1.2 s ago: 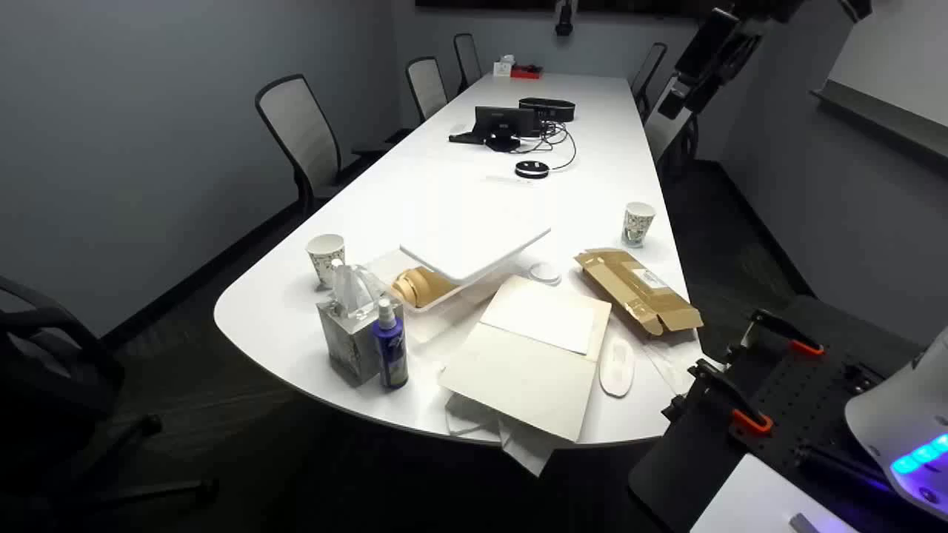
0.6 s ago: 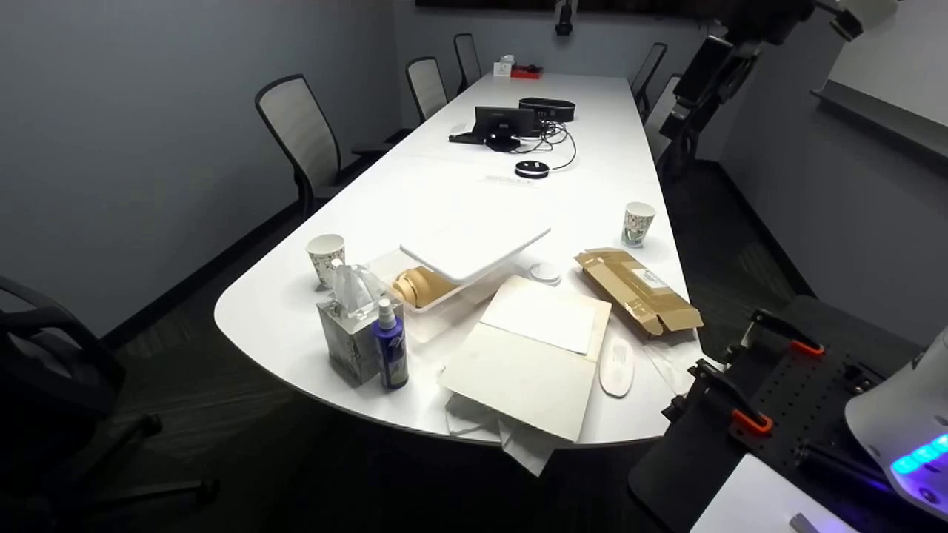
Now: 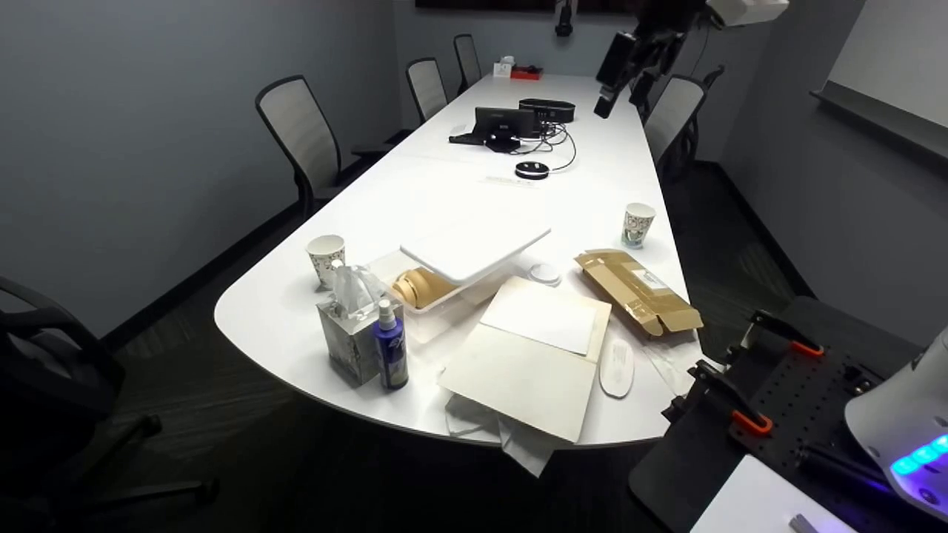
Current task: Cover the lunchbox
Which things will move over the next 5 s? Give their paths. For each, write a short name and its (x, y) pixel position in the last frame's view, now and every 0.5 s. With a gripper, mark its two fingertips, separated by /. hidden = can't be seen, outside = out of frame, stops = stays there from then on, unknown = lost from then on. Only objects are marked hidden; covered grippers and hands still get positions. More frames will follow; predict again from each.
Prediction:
white lunchbox lid: (476, 238) (476, 238) (476, 238) (476, 238) (476, 238) (474, 240) (473, 241) (472, 243) (458, 247) (453, 248) (449, 249)
gripper: (633, 102)/(602, 112) (543, 139)/(513, 152) (460, 185)/(430, 200) (434, 230)/(404, 247) (438, 240)/(408, 257) (440, 252)/(410, 268) (437, 261)/(406, 275) (428, 262)/(395, 272) (416, 269)/(383, 277) (407, 278)/(373, 284) (396, 270)/(362, 274)

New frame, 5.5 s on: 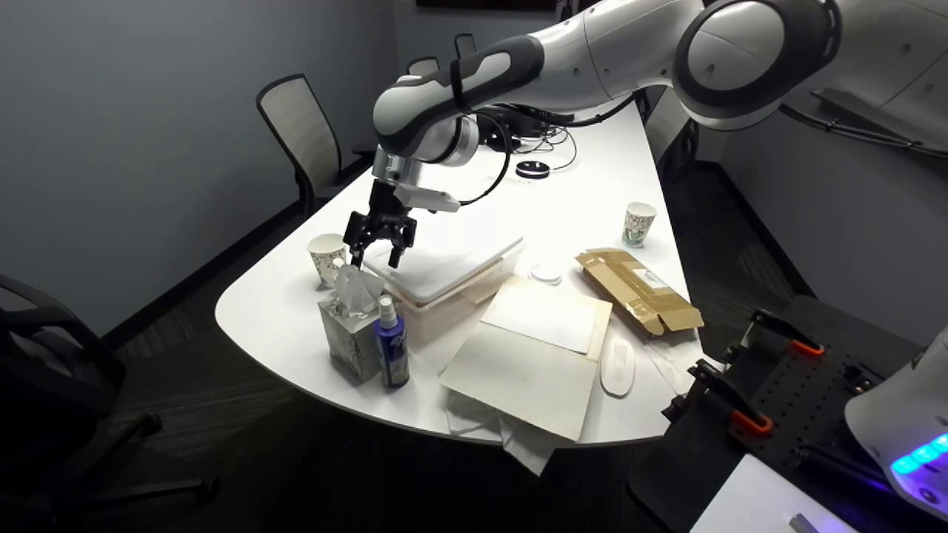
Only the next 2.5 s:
gripper: (391, 266)/(357, 268) (403, 270)/(371, 276) (404, 277)/(372, 283) (400, 280)/(367, 285) (398, 284)/(365, 288) (400, 273)/(368, 277)

